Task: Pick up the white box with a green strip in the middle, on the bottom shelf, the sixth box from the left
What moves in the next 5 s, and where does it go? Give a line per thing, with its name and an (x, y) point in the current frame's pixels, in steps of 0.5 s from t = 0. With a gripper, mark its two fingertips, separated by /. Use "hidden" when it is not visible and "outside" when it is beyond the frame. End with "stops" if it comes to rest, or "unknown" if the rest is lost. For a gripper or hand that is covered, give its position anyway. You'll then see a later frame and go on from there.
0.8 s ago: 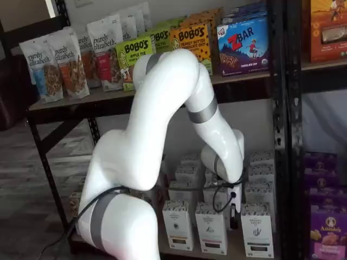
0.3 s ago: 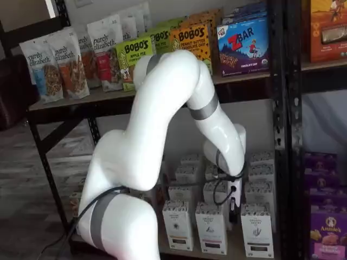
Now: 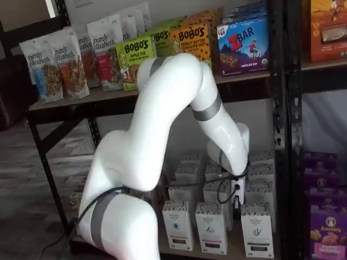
white box with green strip: (257, 231) (257, 231) (257, 231) (257, 231) (257, 231) (257, 230) (254, 232) (249, 236) (236, 244) (220, 249) (212, 249)
gripper: (237, 216)/(238, 197) (242, 215)/(243, 197) (246, 219)/(247, 201) (247, 222)/(247, 203) (248, 221)/(248, 206) (249, 219)/(249, 206) (248, 219)/(248, 207) (241, 224)/(242, 213) (228, 232)/(229, 220) (211, 236)/(212, 223) (200, 236)/(203, 222)

